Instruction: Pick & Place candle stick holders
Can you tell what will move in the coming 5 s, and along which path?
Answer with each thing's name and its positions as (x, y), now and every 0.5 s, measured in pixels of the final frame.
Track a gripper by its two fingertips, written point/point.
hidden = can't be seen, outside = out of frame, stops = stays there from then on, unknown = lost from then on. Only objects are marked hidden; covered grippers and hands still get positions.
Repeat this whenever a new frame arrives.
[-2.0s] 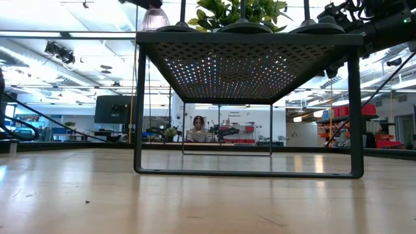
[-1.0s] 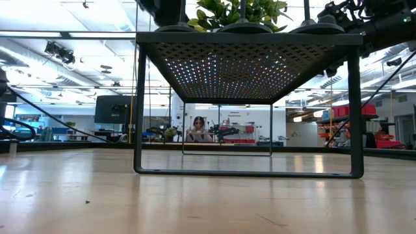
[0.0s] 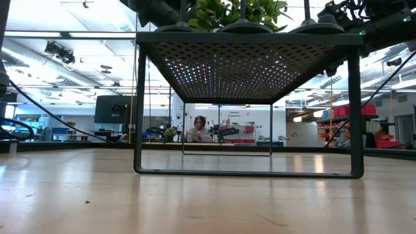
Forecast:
robot's left gripper: (225, 62)/(226, 58) (229, 64)/(230, 60) (230, 69)/(231, 65) (230, 71)/(232, 65) (227, 70)/(229, 64) (224, 64)/(225, 58) (225, 58)/(227, 51) (229, 59)/(230, 52) (230, 61)/(232, 55) (230, 63)/(233, 55) (229, 64)/(232, 56)

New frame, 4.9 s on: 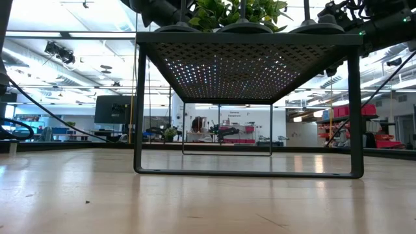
robot's left gripper: (229, 64)/(233, 56) (222, 47)/(225, 38) (170, 35)/(170, 23) (106, 27)/(101, 6) (56, 5)/outside outside outside outside outside outside outside

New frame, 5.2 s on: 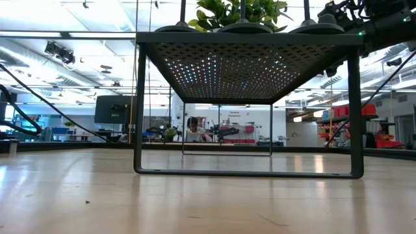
clear glass candlestick holder: hidden (1, 153) (2, 141) (5, 124) (22, 98) (83, 39) (121, 31) hidden hidden hidden hidden
robot's left gripper: outside outside outside outside (21, 76)/(25, 76) (92, 18)/(96, 16) (137, 19)/(141, 18) (179, 40)/(182, 38) (198, 55)/(201, 51) (207, 64)/(211, 61) (206, 67)/(209, 64)

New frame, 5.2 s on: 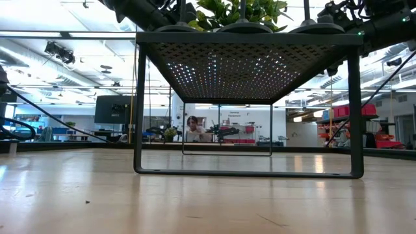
robot's left gripper: (205, 68)/(209, 64) (204, 70)/(208, 66) (203, 70)/(207, 67) (206, 66)/(211, 62) (202, 70)/(207, 67) (201, 70)/(208, 66) (191, 40)/(197, 33) (152, 11)/outside (121, 53)/(113, 45) (112, 73)/(95, 64) (110, 80)/(93, 70)
robot's right gripper: (283, 62)/(287, 68) (278, 73)/(284, 78) (275, 78)/(281, 82) (274, 75)/(279, 81) (274, 75)/(279, 80) (274, 76)/(280, 80) (280, 74)/(284, 79) (294, 37)/(293, 50) outside/(316, 9) outside/(328, 7) (318, 41)/(314, 52)

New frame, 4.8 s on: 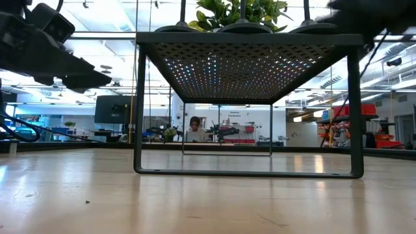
robot's left gripper: (110, 80)/(93, 69) (110, 80)/(93, 70) (110, 79)/(93, 68) (110, 79)/(93, 68) (111, 34)/(98, 12) (103, 13)/outside (103, 13)/outside (105, 19)/outside (107, 26)/(104, 6) (106, 26)/(104, 8) (106, 32)/(106, 15)
robot's right gripper: (324, 4)/(316, 19) (330, 65)/(325, 76) (308, 67)/(306, 76) (307, 57)/(305, 66) (316, 28)/(312, 40) outside/(332, 11) (348, 1)/(343, 14) (343, 14)/(340, 25) (342, 41)/(333, 49) (343, 47)/(334, 54) (343, 47)/(334, 54)

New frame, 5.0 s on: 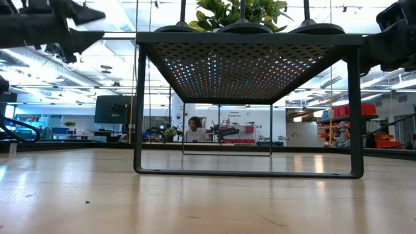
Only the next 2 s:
robot's left gripper: (106, 32)/(106, 15) (116, 73)/(116, 63) stops

